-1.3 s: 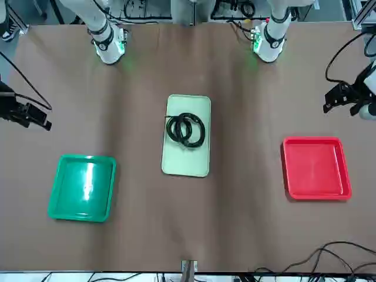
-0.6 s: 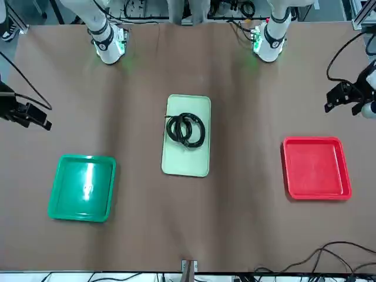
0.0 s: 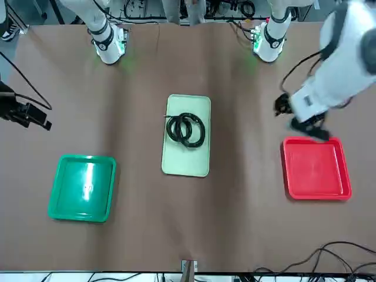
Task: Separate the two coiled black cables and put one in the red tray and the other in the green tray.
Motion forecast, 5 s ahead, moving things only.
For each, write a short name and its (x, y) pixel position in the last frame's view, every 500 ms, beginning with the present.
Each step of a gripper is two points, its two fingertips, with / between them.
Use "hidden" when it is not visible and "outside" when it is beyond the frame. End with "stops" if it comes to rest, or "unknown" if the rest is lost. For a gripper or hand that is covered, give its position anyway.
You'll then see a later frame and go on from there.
large coiled black cable: (190, 130) (190, 130) (190, 130) (190, 130) (190, 130) (190, 132) (190, 136) (189, 126) (188, 116) (184, 110) (183, 108)
small coiled black cable: (179, 129) (179, 129) (179, 129) (179, 129) (179, 129) (179, 132) (178, 137) (177, 129) (175, 119) (171, 113) (169, 111)
left gripper: (49, 130)/(51, 124) (53, 132)/(55, 126) (58, 133)/(59, 127) (62, 135)/(63, 129) (74, 126)/(75, 121) (93, 115)/(92, 110) (104, 106)/(102, 100) (110, 102)/(108, 96) (121, 100)/(119, 95) (138, 102)/(136, 97) (154, 105)/(152, 100)
right gripper: (276, 116)/(275, 109) (246, 125)/(244, 119) (216, 134)/(213, 128) (186, 143)/(182, 138) (184, 143)/(181, 138) (183, 144)/(180, 140) (183, 146)/(181, 142) (187, 136)/(184, 131) (189, 124)/(187, 119) (190, 117)/(188, 112) (189, 114)/(187, 110)

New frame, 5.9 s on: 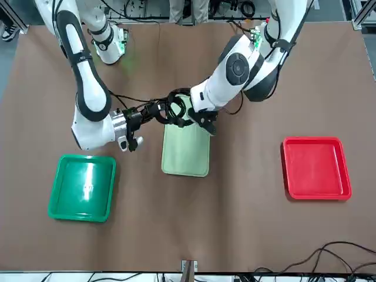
large coiled black cable: (183, 107) (182, 106) (198, 116) (214, 126) (234, 137) (269, 149) (304, 162) (320, 169) (318, 171) stops
small coiled black cable: (169, 110) (170, 109) (146, 123) (123, 138) (103, 152) (97, 167) (92, 181) (90, 187) stops
left gripper: (167, 107)/(166, 102) (164, 110)/(163, 107) (140, 125)/(139, 121) (116, 139)/(114, 135) (95, 152)/(94, 148) (88, 166)/(88, 162) (81, 179)/(81, 175) (73, 183)/(73, 179) (51, 167)/(51, 162) (44, 137)/(46, 131) (45, 127)/(47, 120)
right gripper: (189, 114)/(187, 110) (190, 114)/(188, 110) (208, 121)/(207, 116) (227, 127)/(225, 123) (249, 135)/(248, 130) (285, 146)/(284, 142) (321, 158)/(320, 153) (339, 165)/(338, 157) (340, 169)/(340, 159) (337, 157)/(338, 147) (333, 138)/(333, 130)

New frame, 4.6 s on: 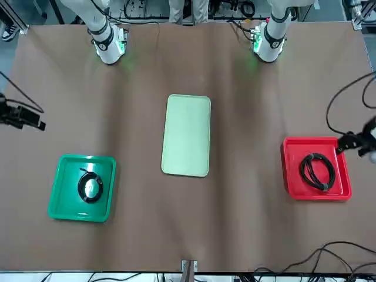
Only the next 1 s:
left gripper: (44, 130)/(46, 124) (45, 126)/(47, 120) (46, 122)/(48, 115)
right gripper: (337, 153)/(337, 144) (332, 134)/(331, 126) (327, 115)/(325, 108)

